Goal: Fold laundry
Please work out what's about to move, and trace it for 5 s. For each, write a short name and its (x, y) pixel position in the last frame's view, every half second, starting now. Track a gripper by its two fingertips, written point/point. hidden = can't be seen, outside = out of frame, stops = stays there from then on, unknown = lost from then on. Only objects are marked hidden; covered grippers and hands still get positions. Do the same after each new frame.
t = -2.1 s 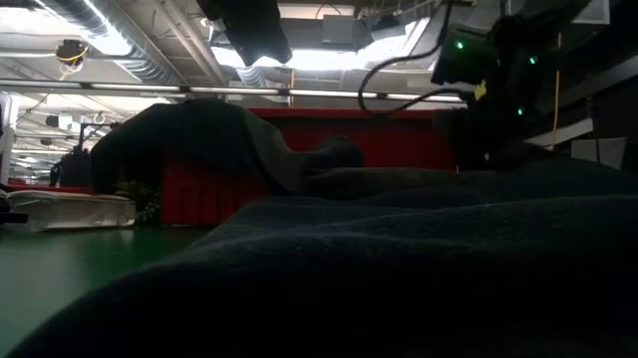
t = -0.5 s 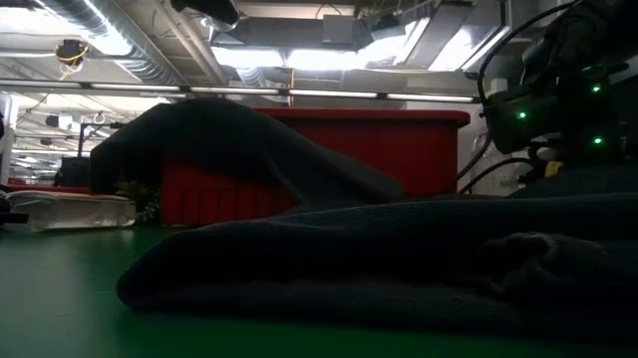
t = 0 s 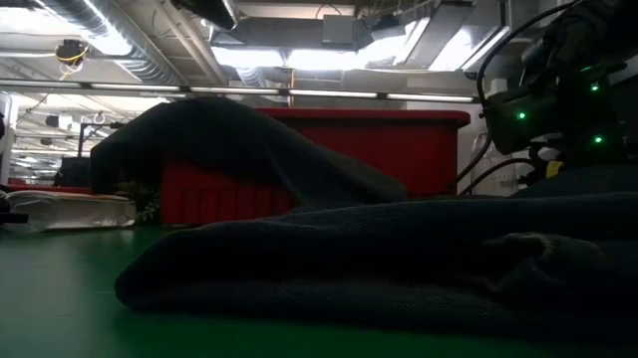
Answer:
dark blue jeans: (379, 229) (379, 229) (379, 229) (378, 229) (377, 230) (377, 230) (377, 230) (371, 226) (356, 220) (336, 216) (331, 219)
left gripper: (218, 28)/(230, 31) (219, 33)/(229, 35) (206, 66)/(213, 68) (192, 91)/(200, 91) (181, 108)/(193, 106) (174, 121)/(188, 119) (174, 117)/(179, 117) (170, 81)/(176, 81) (141, 49)/(147, 49) (100, 48)/(107, 48) (88, 65)/(95, 65)
right gripper: (570, 211)/(578, 211) (570, 211)/(578, 211) (571, 210)/(579, 210) (572, 209)/(580, 209) (572, 209)/(580, 209) (572, 209)/(580, 209) (572, 209)/(580, 209) (572, 204)/(580, 204) (572, 199)/(580, 199) (565, 184)/(573, 184) (508, 182)/(519, 182)

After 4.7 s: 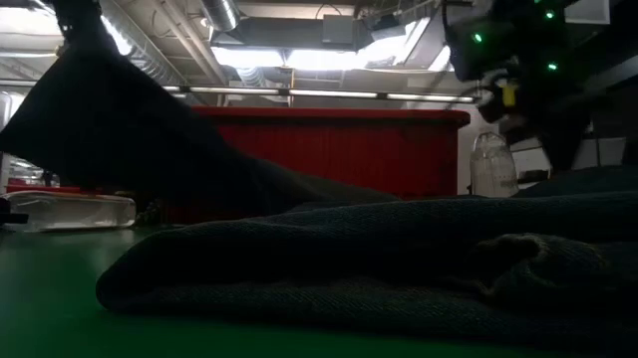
dark blue jeans: (334, 217) (329, 220) (338, 218) (347, 217) stops
left gripper: (92, 53)/(99, 53) (86, 73)/(93, 73) (85, 73)/(92, 73) (85, 73)/(92, 73) (85, 76)/(92, 76) (88, 83)/(95, 83) (76, 88)/(83, 87) (88, 84)/(108, 77) (123, 87)/(143, 81) (124, 104)/(141, 100) (122, 114)/(136, 112)
right gripper: (558, 172)/(566, 172) (475, 189)/(487, 189) (523, 199)/(535, 199) (571, 210)/(582, 210) (584, 213)/(594, 213) stops

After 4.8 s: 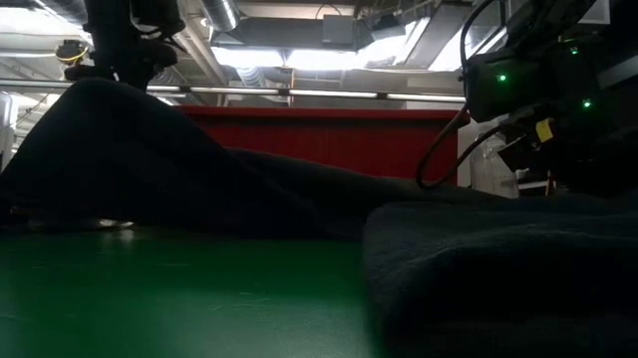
dark blue jeans: (349, 219) (349, 218) (353, 216) (372, 211) (384, 210) (384, 207) (384, 207) (384, 207) (384, 207) (388, 206) (390, 206)
left gripper: (125, 114)/(141, 112) (118, 113)/(129, 112) (111, 101)/(118, 101) (108, 48)/(115, 48) (120, 0)/(127, 0) outside outside outside outside outside outside
right gripper: (584, 213)/(594, 213) (585, 212)/(595, 212) (585, 211)/(595, 211) (567, 201)/(578, 201) (483, 177)/(496, 177) (401, 174)/(412, 176) (372, 158)/(381, 161) (427, 182)/(437, 185) (460, 210)/(470, 210) (479, 217)/(489, 217) (455, 180)/(464, 181)

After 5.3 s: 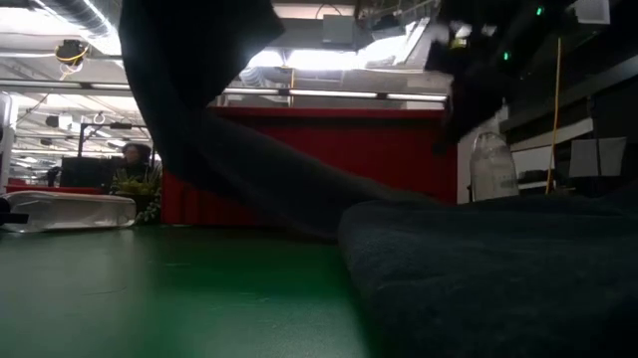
right gripper: (435, 151)/(443, 153) outside outside (324, 6)/(337, 11) (320, 8)/(333, 15) (311, 9)/(323, 17) (307, 8)/(319, 17) (305, 6)/(317, 16) stops

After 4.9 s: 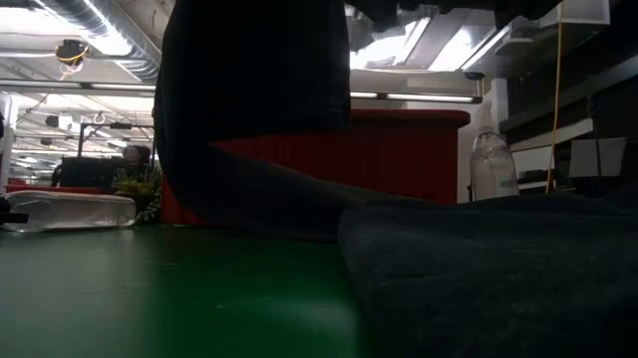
left gripper: outside outside outside outside outside (135, 36)/(166, 32) (119, 120)/(134, 115) (141, 160)/(156, 151) (168, 163)/(181, 152) (176, 165)/(187, 156) (179, 169)/(188, 162)
right gripper: (301, 5)/(313, 15) (298, 9)/(308, 17) (295, 13)/(303, 19) (294, 2)/(301, 6) outside outside outside outside outside outside outside

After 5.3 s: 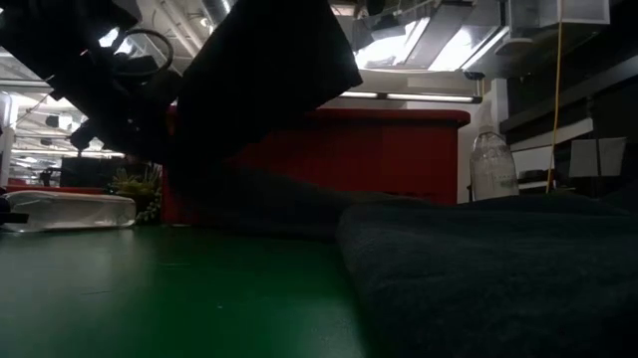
dark blue jeans: (402, 209) (402, 207) (403, 208) (409, 217) (428, 236) (440, 247) (443, 250) (446, 253) stops
left gripper: (181, 171)/(189, 165) (189, 164)/(196, 159) (186, 162)/(196, 157) (173, 163)/(182, 158) (144, 171)/(151, 167) (140, 170)/(148, 167) (162, 161)/(170, 158) (183, 153)/(192, 149) (189, 153)/(199, 149) (185, 160)/(194, 156) (185, 160)/(194, 156)
right gripper: outside (304, 2)/(311, 6) (304, 3)/(311, 7) (317, 27)/(323, 31) (353, 90)/(360, 93) (382, 132)/(394, 135) (401, 149)/(420, 153) (419, 167)/(446, 172) (430, 173)/(458, 178) (431, 171)/(456, 177) (379, 175)/(395, 177)

